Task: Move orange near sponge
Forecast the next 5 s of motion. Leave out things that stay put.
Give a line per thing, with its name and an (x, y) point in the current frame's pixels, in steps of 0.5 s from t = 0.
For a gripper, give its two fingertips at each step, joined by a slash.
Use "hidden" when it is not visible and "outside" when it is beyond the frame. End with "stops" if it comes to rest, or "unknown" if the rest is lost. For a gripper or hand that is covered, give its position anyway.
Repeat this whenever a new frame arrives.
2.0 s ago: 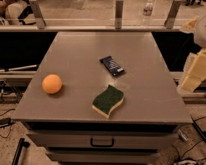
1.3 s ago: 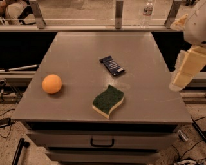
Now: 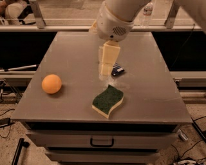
orange: (52, 84) (52, 84) (52, 84) (52, 84) (52, 84) (52, 84) (52, 84) (52, 86) (60, 82) (68, 78) (85, 73)
robot gripper: (104, 78)/(90, 31) (89, 82)/(80, 39) (80, 88)/(75, 45) (72, 93)/(71, 51) (64, 96)/(68, 56) (57, 99)/(61, 59) (52, 102)/(56, 64) (53, 97)/(54, 77) (61, 92)/(61, 73) (70, 86)/(68, 68) (87, 82)/(85, 64)

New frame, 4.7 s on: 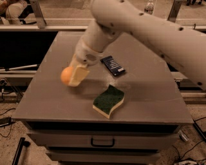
orange: (70, 76) (93, 72) (112, 68) (127, 68) (134, 71) (129, 74) (123, 77) (125, 79) (124, 80) (123, 82) (124, 84)
robot gripper: (72, 85)/(71, 67) (94, 80)/(93, 63) (113, 77)/(112, 60) (127, 77)/(127, 59) (135, 81)/(135, 63) (131, 84)/(127, 65) (128, 87)/(120, 68) (130, 88)/(119, 69) (130, 89)/(118, 71) (129, 91)/(117, 72) (129, 93)/(117, 74)

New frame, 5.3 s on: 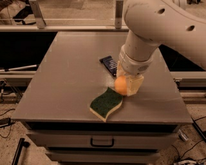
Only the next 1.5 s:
orange: (124, 85) (137, 82) (142, 81) (143, 81)
robot gripper: (130, 95)/(118, 76) (137, 101)/(113, 64) (144, 103)/(119, 60) (150, 104)/(131, 59)

